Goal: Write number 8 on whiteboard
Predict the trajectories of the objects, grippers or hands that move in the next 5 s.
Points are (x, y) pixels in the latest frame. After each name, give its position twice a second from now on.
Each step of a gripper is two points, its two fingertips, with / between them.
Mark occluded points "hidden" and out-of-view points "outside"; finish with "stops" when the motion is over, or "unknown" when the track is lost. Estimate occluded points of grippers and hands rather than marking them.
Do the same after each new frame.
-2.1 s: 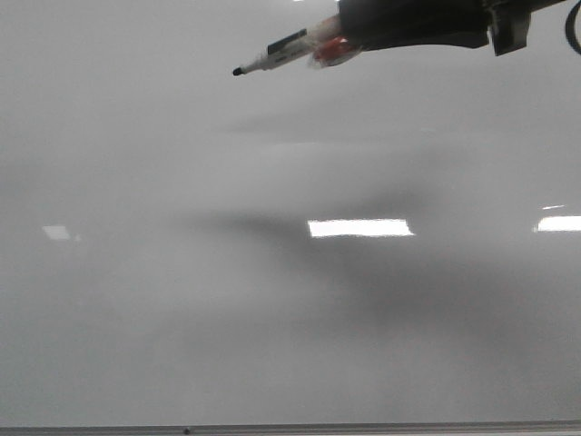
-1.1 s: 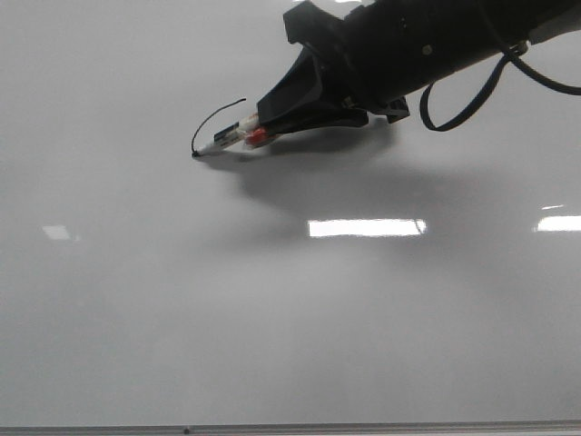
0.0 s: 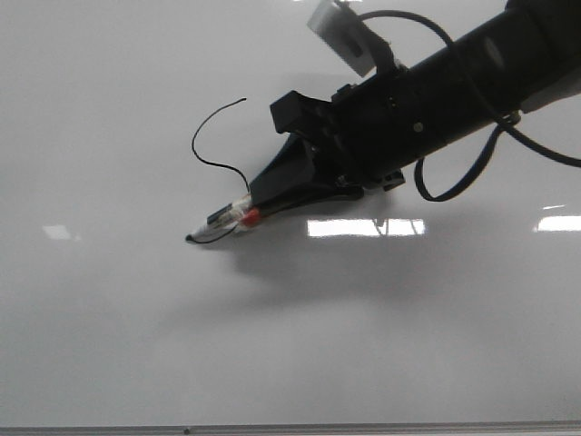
black whiteboard marker with red attachment: (238, 212) (228, 167) (275, 118) (277, 66) (196, 25) (103, 30) (21, 35) (13, 64) (27, 101) hidden hidden
robot's right gripper: (257, 193)/(272, 199) (246, 150)/(262, 158) (309, 99)/(322, 107) (294, 55)/(308, 63) outside outside outside outside outside outside outside

